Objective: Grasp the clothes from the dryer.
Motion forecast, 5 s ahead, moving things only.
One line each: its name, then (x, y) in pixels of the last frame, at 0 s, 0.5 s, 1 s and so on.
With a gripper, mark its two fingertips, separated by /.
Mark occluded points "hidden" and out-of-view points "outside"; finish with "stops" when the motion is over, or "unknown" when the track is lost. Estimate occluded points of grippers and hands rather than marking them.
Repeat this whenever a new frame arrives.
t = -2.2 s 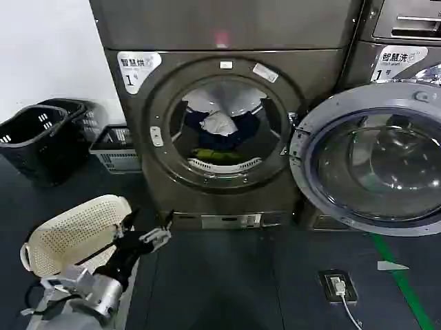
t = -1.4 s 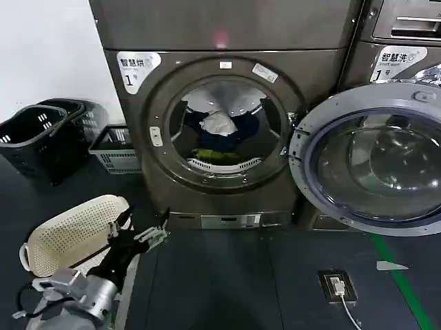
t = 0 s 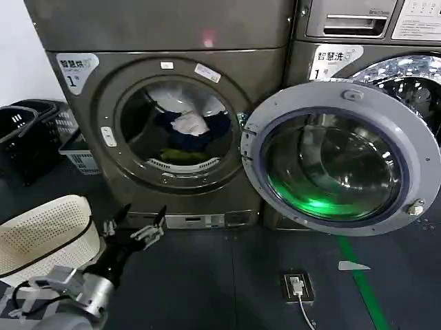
yellow-green garment: (183, 156) (184, 156) (184, 158) (184, 162) (183, 166) (181, 171) (179, 175) (178, 180) (179, 183) (179, 187) (179, 188)
robot's left gripper: (137, 211)/(164, 213) (133, 210)/(161, 213) (131, 210)/(159, 213) (132, 210)/(159, 212) (131, 210)/(159, 212) (128, 209)/(156, 211) (127, 209)/(155, 211) (128, 208)/(156, 210) (129, 206)/(156, 208) (133, 198)/(160, 200) (148, 175)/(171, 175)

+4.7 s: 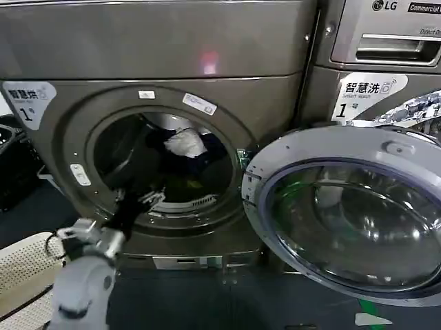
yellow-green garment: (179, 188) (179, 188) (179, 188) (179, 188) (179, 188) (179, 188) (178, 187) (180, 186) (188, 181) (198, 162) (184, 151)
robot's left gripper: (138, 188)/(163, 190) (157, 164)/(179, 164) (176, 146)/(195, 145) (183, 139)/(201, 140) (202, 154)/(216, 163) (197, 173)/(203, 189) (186, 185)/(187, 202) (181, 199)/(181, 199) (189, 190)/(189, 190) (207, 161)/(207, 161) (193, 132)/(193, 132)

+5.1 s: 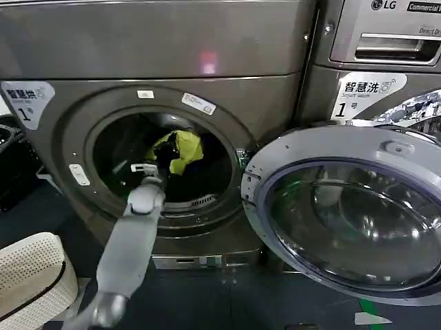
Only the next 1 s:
robot's left gripper: (187, 132)/(187, 132) (174, 140)/(174, 140) (172, 142)/(172, 142)

